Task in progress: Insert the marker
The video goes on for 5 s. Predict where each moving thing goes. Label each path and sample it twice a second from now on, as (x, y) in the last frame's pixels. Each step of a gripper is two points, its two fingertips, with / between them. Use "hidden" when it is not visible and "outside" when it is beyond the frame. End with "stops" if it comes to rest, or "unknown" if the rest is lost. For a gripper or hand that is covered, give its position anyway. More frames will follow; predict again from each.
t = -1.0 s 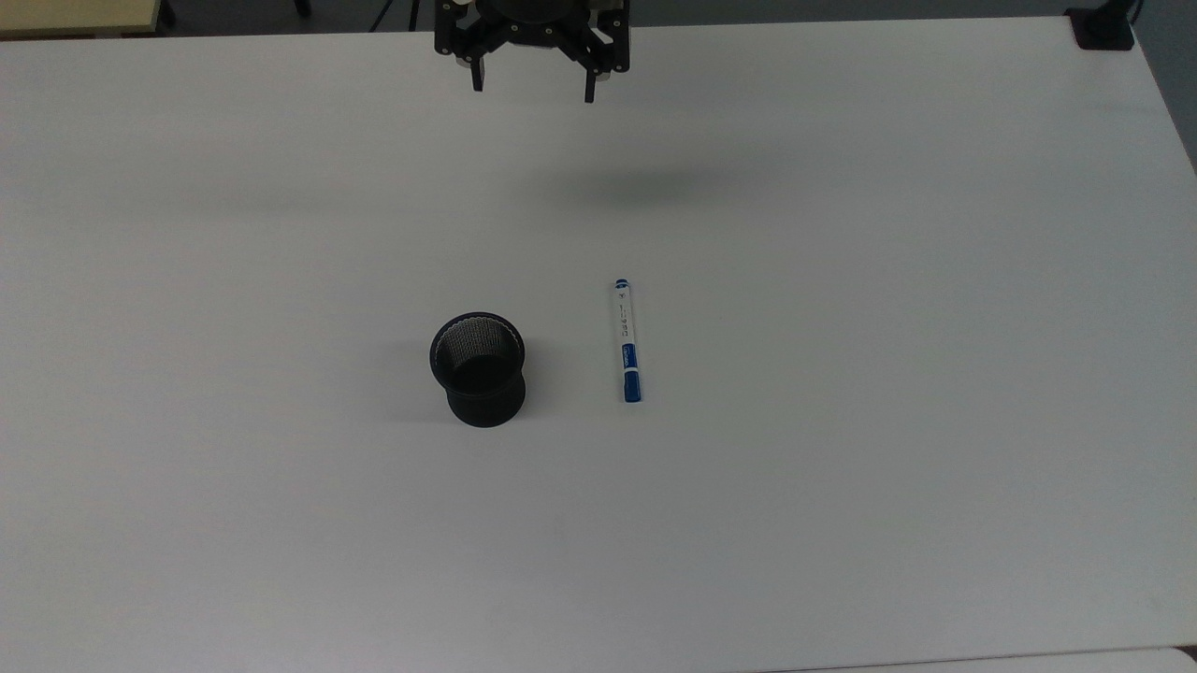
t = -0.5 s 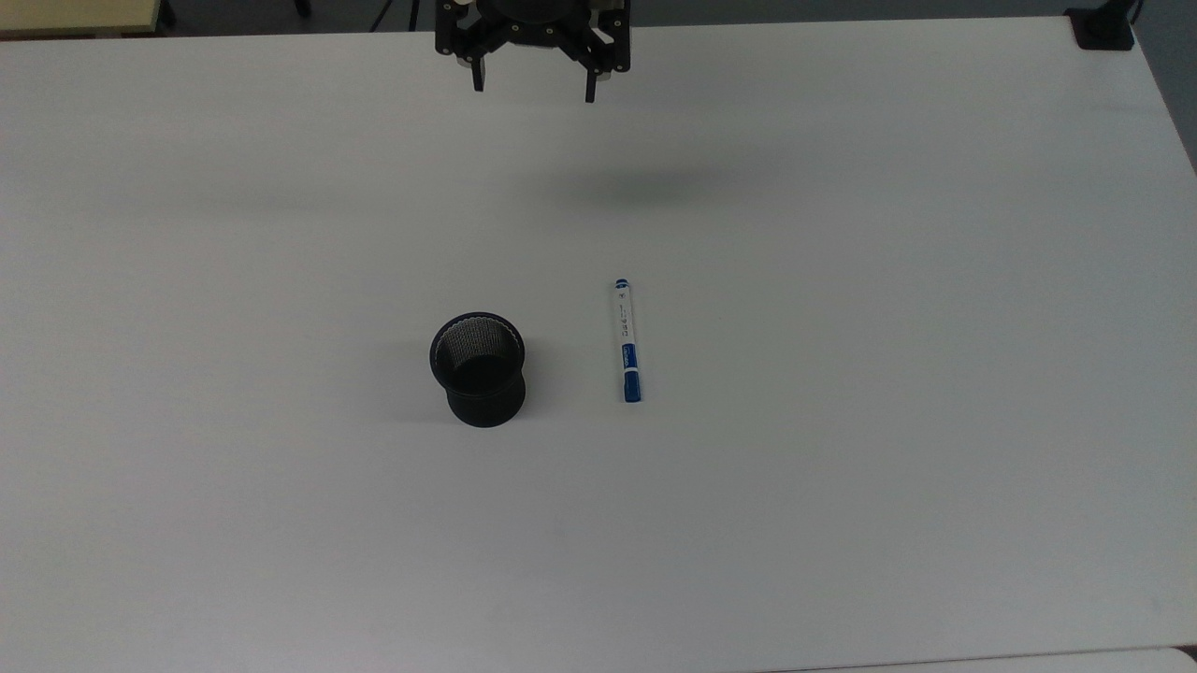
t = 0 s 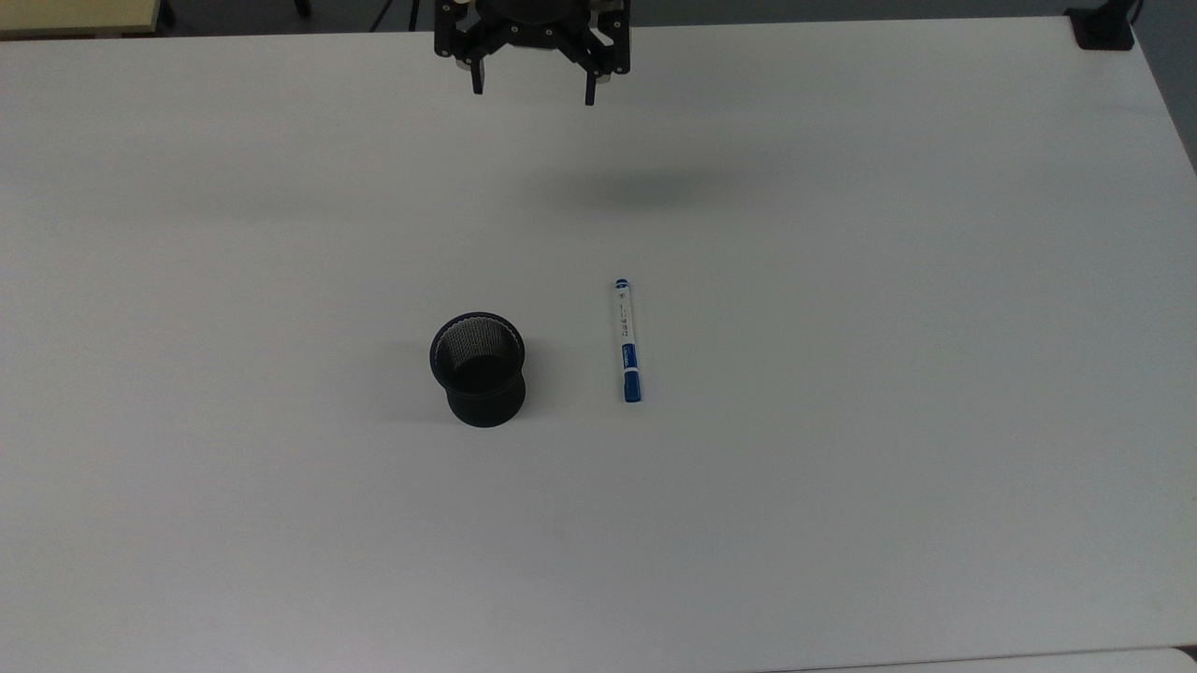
blue and white marker: (627, 340) (627, 340) (627, 340) (627, 340) (627, 340) (627, 340) (627, 340) (631, 341) (636, 346) (590, 314) (508, 305)
gripper: (483, 86)/(584, 96) (485, 107)/(586, 117) (517, 167)/(614, 172) (560, 247)/(649, 247) (589, 308)/(673, 309) (606, 347)/(666, 352) (609, 370)/(659, 373) (628, 376)/(642, 377) (630, 384)/(645, 385) (579, 352)/(596, 355) (488, 338)/(505, 342)

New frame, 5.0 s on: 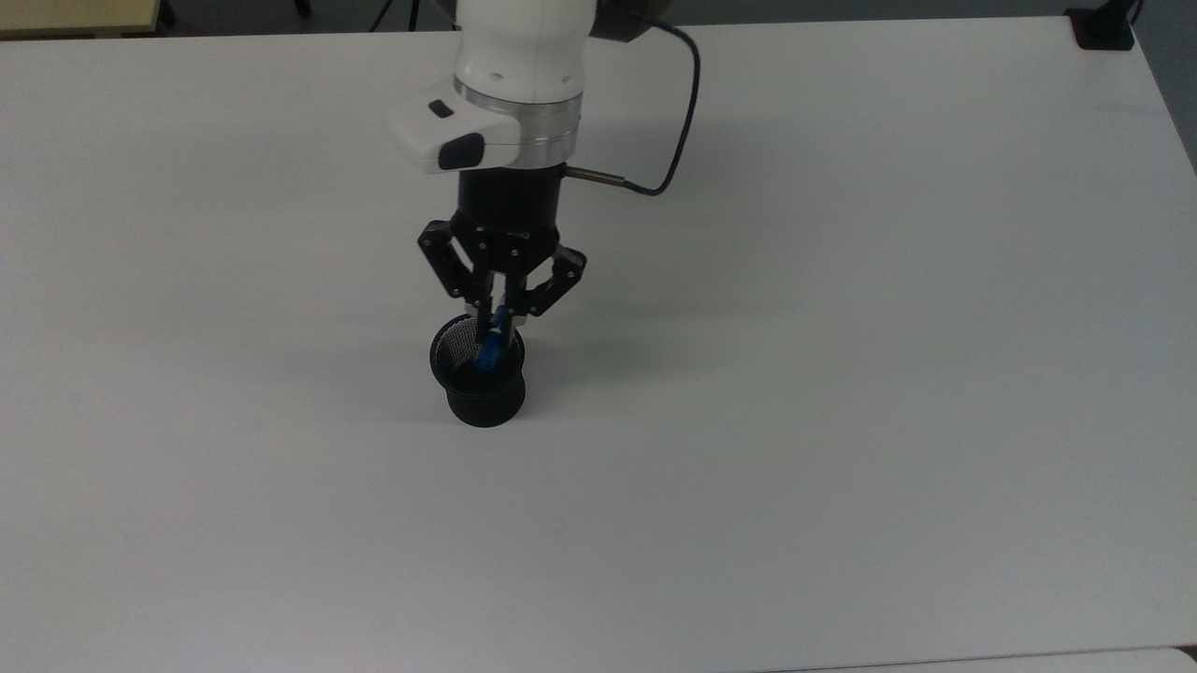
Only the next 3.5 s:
blue and white marker: (507, 305) (461, 350) (465, 368) (454, 365) (482, 378) (473, 374) stops
gripper: (487, 338)/(504, 342) (435, 381)/(452, 385) (444, 404)/(461, 407) (427, 401)/(479, 414) (409, 381)/(506, 405) (450, 344)/(548, 371) (501, 210)/(601, 230) (447, 80)/(551, 88)

